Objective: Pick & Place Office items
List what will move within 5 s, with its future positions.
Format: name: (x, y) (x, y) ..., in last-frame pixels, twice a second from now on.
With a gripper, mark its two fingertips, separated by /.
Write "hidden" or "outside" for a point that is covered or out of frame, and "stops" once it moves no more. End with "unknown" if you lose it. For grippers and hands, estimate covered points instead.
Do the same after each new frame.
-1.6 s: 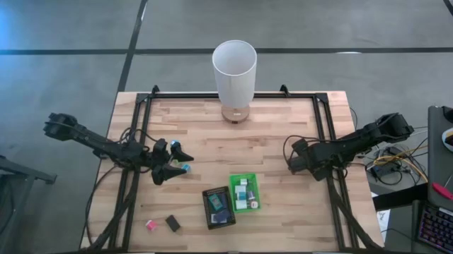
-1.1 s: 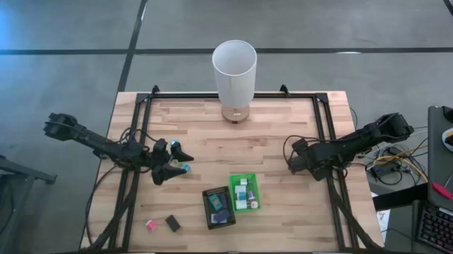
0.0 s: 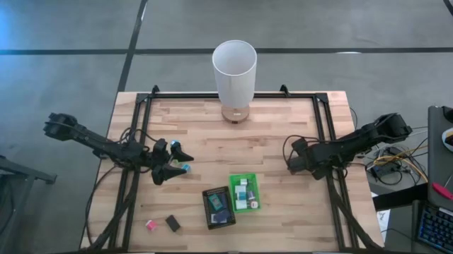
small white sharpener with dark cap: hidden hidden hidden hidden hidden (259, 174) (248, 184) (246, 183) (245, 183) hidden hidden
robot's right gripper: (305, 154)/(310, 160) (309, 158)/(309, 158) (303, 158)/(303, 158) (284, 159)/(284, 159) (270, 162)/(270, 162) (258, 178)/(258, 178) (245, 190)/(245, 190) (245, 193)/(249, 193) (249, 178)/(254, 178) (246, 157)/(250, 155) (244, 156)/(246, 153)

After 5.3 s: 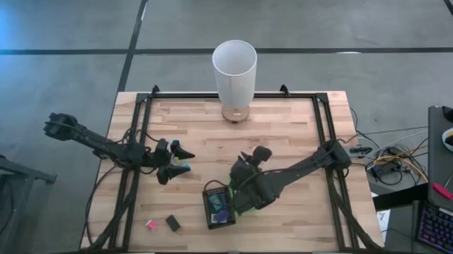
robot's left gripper: (195, 157)/(190, 170) (195, 158)/(190, 169) (195, 152)/(192, 164) (194, 149)/(193, 162) (188, 176)/(191, 184) (174, 188)/(183, 198) (165, 207)/(159, 222) (174, 196)/(166, 211) (184, 204)/(179, 220) (184, 212)/(173, 226) (182, 214)/(170, 228)
robot's right gripper: (240, 155)/(242, 152) (261, 154)/(263, 151) (290, 155)/(292, 152) (290, 147)/(293, 145) (276, 162)/(278, 160) (275, 165)/(278, 162) stops

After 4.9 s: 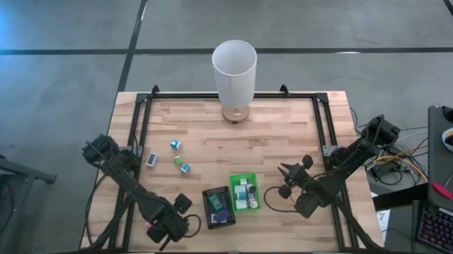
robot's left gripper: (182, 214)/(170, 227) (181, 214)/(170, 227) (181, 214)/(170, 227) (177, 216)/(174, 223) (180, 207)/(178, 214) (208, 207)/(206, 214) (218, 201)/(217, 208) (217, 202)/(216, 211) (209, 193)/(208, 211) (171, 186)/(171, 204) (153, 188)/(155, 205)

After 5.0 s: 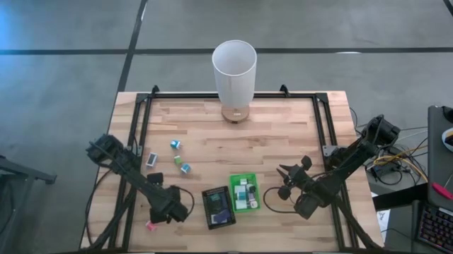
robot's left gripper: (153, 188)/(155, 205) (153, 189)/(155, 206) (153, 185)/(155, 202) (148, 183)/(150, 200) (140, 176)/(142, 192) (142, 175)/(144, 190) (156, 169)/(163, 183) (150, 163)/(161, 174) (151, 163)/(160, 175) (151, 165)/(155, 180) (148, 151)/(147, 167)

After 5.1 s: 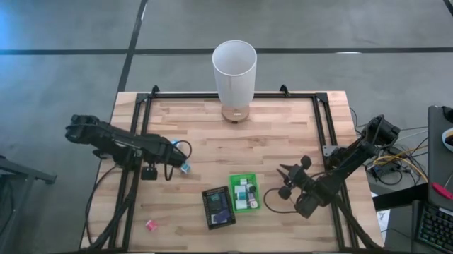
robot's left gripper: (148, 150)/(147, 166) (158, 163)/(165, 176) (179, 172)/(193, 177) (178, 175)/(191, 181) (178, 177)/(189, 186) (179, 176)/(189, 186) (179, 176)/(189, 186) (179, 176)/(189, 186) (181, 175)/(191, 184) (182, 169)/(192, 178) (178, 166)/(189, 175)

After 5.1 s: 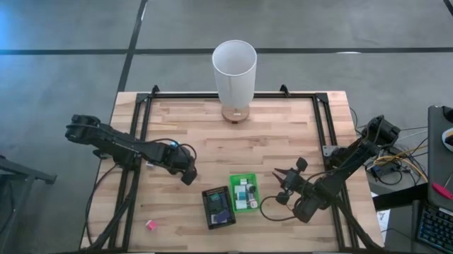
light blue sharpener: hidden hidden hidden hidden (222, 173) (227, 176) (234, 185) (241, 184) (248, 183) (245, 184) (243, 186)
robot's left gripper: (178, 167)/(189, 175) (182, 166)/(194, 174) (183, 166)/(191, 172) (194, 168)/(198, 172) (225, 171)/(226, 176) (229, 178)/(229, 184) (237, 187)/(237, 192) (248, 188)/(248, 193) (249, 181)/(250, 188) (246, 187)/(247, 193) (236, 192)/(237, 197)
robot's right gripper: (273, 172)/(274, 169) (272, 172)/(274, 170) (272, 174)/(274, 171) (272, 174)/(273, 172) (272, 174)/(273, 171) (271, 172)/(272, 169) (269, 163)/(270, 161) stops

